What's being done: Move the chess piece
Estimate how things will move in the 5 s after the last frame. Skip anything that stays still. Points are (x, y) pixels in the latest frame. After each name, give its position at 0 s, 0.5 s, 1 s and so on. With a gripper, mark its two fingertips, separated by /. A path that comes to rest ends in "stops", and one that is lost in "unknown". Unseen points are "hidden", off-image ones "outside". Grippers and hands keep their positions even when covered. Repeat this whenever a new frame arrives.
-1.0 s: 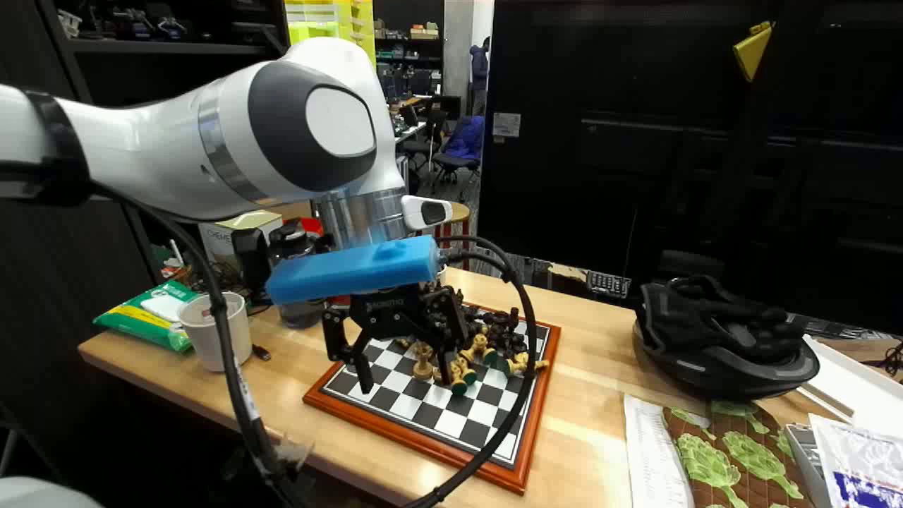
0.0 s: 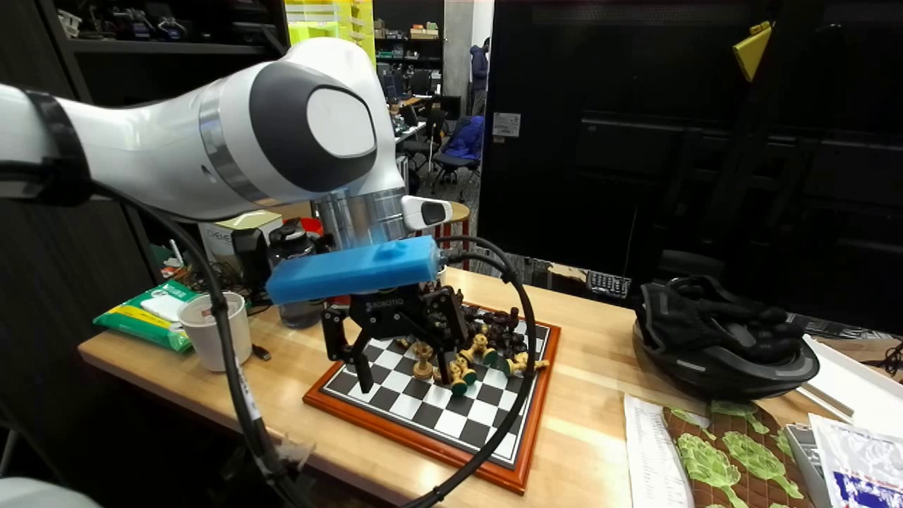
tall light wooden chess piece: (423, 353) (423, 353) (423, 353) (423, 353) (423, 353) (423, 353) (423, 353) (423, 353) (419, 351) (410, 350) (401, 352)
gripper: (446, 382)/(374, 390) (449, 345)/(385, 356) (453, 311)/(396, 315) (451, 315)/(397, 316) (445, 325)/(393, 321) (445, 334)/(394, 328) (447, 342)/(399, 334) (439, 345)/(409, 340) (430, 346)/(414, 343) (418, 340)/(402, 338) (410, 345)/(393, 341)

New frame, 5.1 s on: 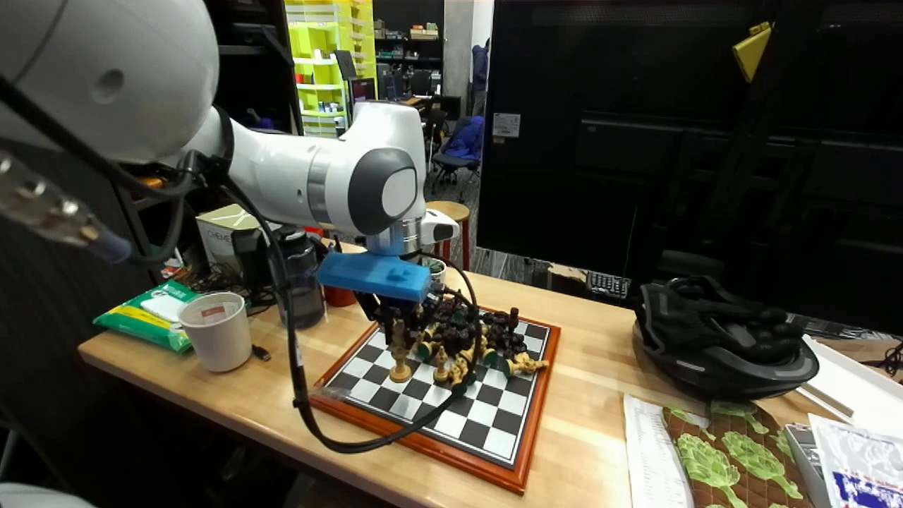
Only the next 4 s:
tall light wooden chess piece: (399, 353) (398, 370) (400, 377) (403, 383) stops
gripper: (409, 347)/(393, 343) (409, 365)/(392, 361) (409, 370)/(392, 366) (413, 375)/(396, 371) (415, 379)/(398, 375) (423, 378)/(392, 371) (430, 371)/(378, 360) (410, 361)/(357, 350) (403, 338)/(349, 327)

